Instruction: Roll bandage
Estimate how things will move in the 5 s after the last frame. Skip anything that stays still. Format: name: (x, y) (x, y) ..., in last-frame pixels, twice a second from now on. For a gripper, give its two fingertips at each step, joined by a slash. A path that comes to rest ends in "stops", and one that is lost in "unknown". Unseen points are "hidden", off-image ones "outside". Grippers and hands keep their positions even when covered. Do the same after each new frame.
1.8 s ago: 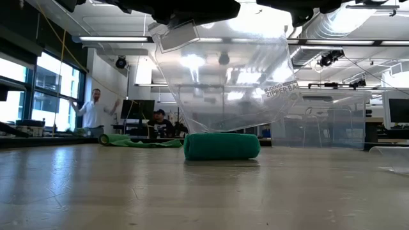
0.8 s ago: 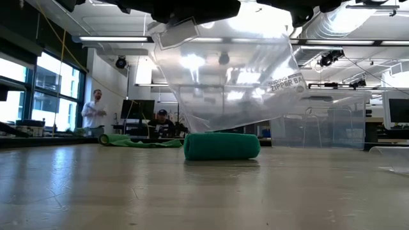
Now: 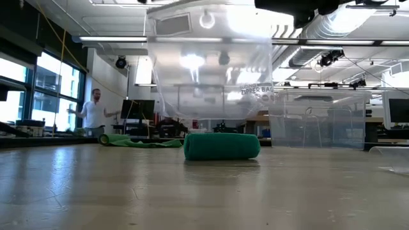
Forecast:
clear plastic zipper bag: (211, 56) (212, 56) (212, 55) (214, 56) (216, 58) (218, 60) (217, 59) (215, 57) (227, 57) (218, 57) (218, 57)
robot's left gripper: outside outside outside outside outside outside (196, 3)/(197, 0) outside (219, 3)/outside outside (218, 1)/outside
robot's right gripper: (254, 4)/(254, 4) outside outside stops

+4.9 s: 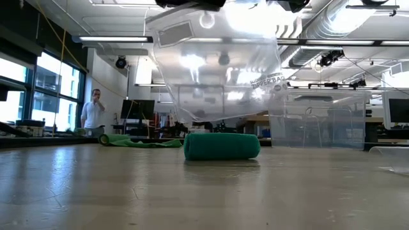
clear plastic zipper bag: (218, 57) (217, 57) (219, 57) (217, 57) (217, 59) (222, 62) (220, 63) (208, 70) (204, 61) stops
robot's left gripper: (220, 4)/(223, 1) outside outside (213, 2)/outside (213, 4)/(214, 3) (197, 14)/(198, 13) (178, 22)/(178, 21) (151, 6)/outside outside (173, 1)/outside (155, 10)/(153, 6)
robot's right gripper: outside outside outside outside outside outside outside (241, 2)/(241, 2) outside stops

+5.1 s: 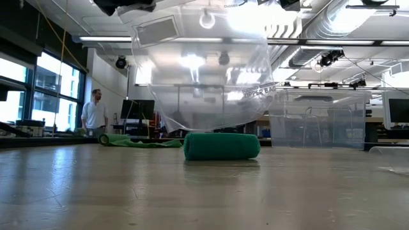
clear plastic zipper bag: (202, 62) (201, 62) (200, 62) (201, 63) (202, 63) (202, 63) (202, 62) (202, 62) (203, 63) (205, 65) (211, 66)
robot's left gripper: (156, 8)/(155, 3) (160, 14)/(160, 12) (153, 15)/(153, 14) (148, 20)/(147, 18) (148, 13)/(143, 4) outside (184, 7)/outside outside (187, 8)/outside outside (185, 18)/(185, 10)

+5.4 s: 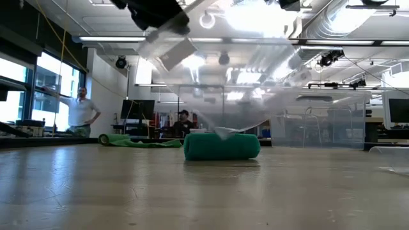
clear plastic zipper bag: (226, 65) (231, 58) (187, 74) (177, 98) (192, 105) (189, 108) (191, 104) (202, 88) (205, 91) (193, 98) (188, 105)
robot's left gripper: (189, 33)/(188, 27) (185, 45)/(185, 44) (143, 39)/(143, 39) (151, 90)/(151, 90) (168, 96)/(168, 96) (179, 85)/(179, 85) (184, 70)/(184, 70) (185, 64)/(185, 64) (183, 82)/(183, 82) (190, 81)/(190, 81) (192, 80)/(192, 80)
robot's right gripper: outside outside (218, 16)/(221, 19) outside/(220, 2) (194, 63)/(190, 58) (198, 83)/(191, 69) (217, 110)/(208, 99) (199, 50)/(195, 44) (192, 46)/(193, 47) (201, 96)/(201, 96) (197, 80)/(198, 80)

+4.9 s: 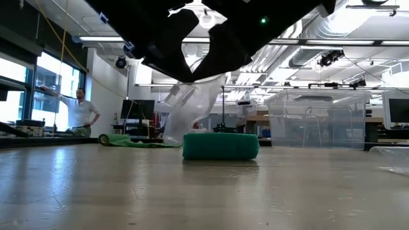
clear plastic zipper bag: (192, 104) (171, 110) (155, 115) (167, 116) (177, 115) (181, 112) (180, 113) (181, 113) (188, 116) (190, 107) (183, 102)
dark green rolled bandage: (220, 146) (220, 146) (220, 146) (220, 146) (220, 146) (220, 146) (220, 146) (231, 112) (234, 72) (230, 91) (215, 84)
robot's left gripper: (192, 80)/(192, 80) (191, 79)/(191, 79) (189, 92)/(189, 92) (181, 94)/(181, 94) (177, 97)/(177, 97) (168, 103)/(168, 103) (168, 105)/(168, 105) (172, 104)/(172, 104) (192, 95)/(192, 95) (197, 91)/(197, 91) (212, 82)/(212, 82)
robot's right gripper: (194, 78)/(194, 78) (189, 95)/(196, 93) (184, 108)/(184, 92) (184, 106)/(182, 87) (207, 83)/(200, 73) (248, 134)/(240, 126) (238, 149)/(232, 147) (248, 106)/(247, 107) (249, 75)/(249, 76) (242, 89)/(242, 89) (222, 83)/(224, 84)

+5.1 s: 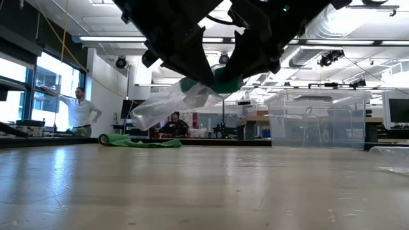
clear plastic zipper bag: (182, 101) (197, 106) (195, 108) (181, 110) (205, 127) (215, 140) (214, 137) (212, 131) (215, 123) (221, 112) (228, 101)
dark green rolled bandage: (212, 82) (217, 94) (206, 107) (184, 121) (198, 138) (203, 142) (204, 139) (205, 135) (210, 130) (217, 123) (223, 116)
robot's left gripper: (212, 82)/(212, 82) (212, 84)/(212, 84) (188, 33)/(188, 33) (171, 69)/(171, 69) (205, 120)/(206, 120) (191, 134)/(189, 128) (188, 155)/(185, 165) (185, 142)/(185, 143) (194, 88)/(195, 87) (193, 79)/(193, 77) (187, 69)/(189, 72)
robot's right gripper: (221, 82)/(223, 84) (213, 66)/(218, 76) outside outside (263, 53)/(259, 58) (264, 55)/(260, 59) (263, 53)/(259, 59) (255, 58)/(245, 61) (211, 76)/(207, 69) (213, 92)/(213, 92) (218, 79)/(218, 79)

